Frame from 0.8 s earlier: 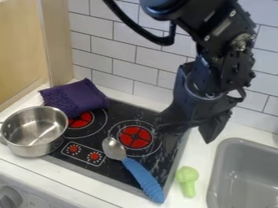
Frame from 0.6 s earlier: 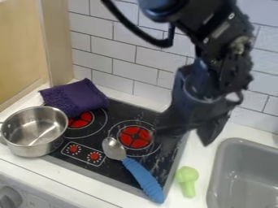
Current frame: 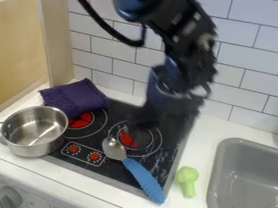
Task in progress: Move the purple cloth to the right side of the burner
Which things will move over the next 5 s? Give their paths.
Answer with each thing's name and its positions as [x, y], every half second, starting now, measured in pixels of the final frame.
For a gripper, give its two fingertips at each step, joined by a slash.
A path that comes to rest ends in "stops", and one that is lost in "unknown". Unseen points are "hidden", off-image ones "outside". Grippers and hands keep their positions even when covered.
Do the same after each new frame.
purple cloth: [75, 98] [75, 98] [75, 98] [75, 98] [75, 98] [76, 97] [77, 97] [87, 99] [144, 118] [183, 130] [189, 131]
black robot gripper: [142, 149]/[179, 136] [108, 124]/[142, 113] [81, 99]/[113, 87] [73, 92]/[101, 81] [67, 99]/[94, 87] [67, 104]/[93, 93] [70, 104]/[95, 93] [81, 105]/[105, 95] [141, 123]/[164, 114] [192, 139]/[219, 133] [200, 133]/[229, 127]

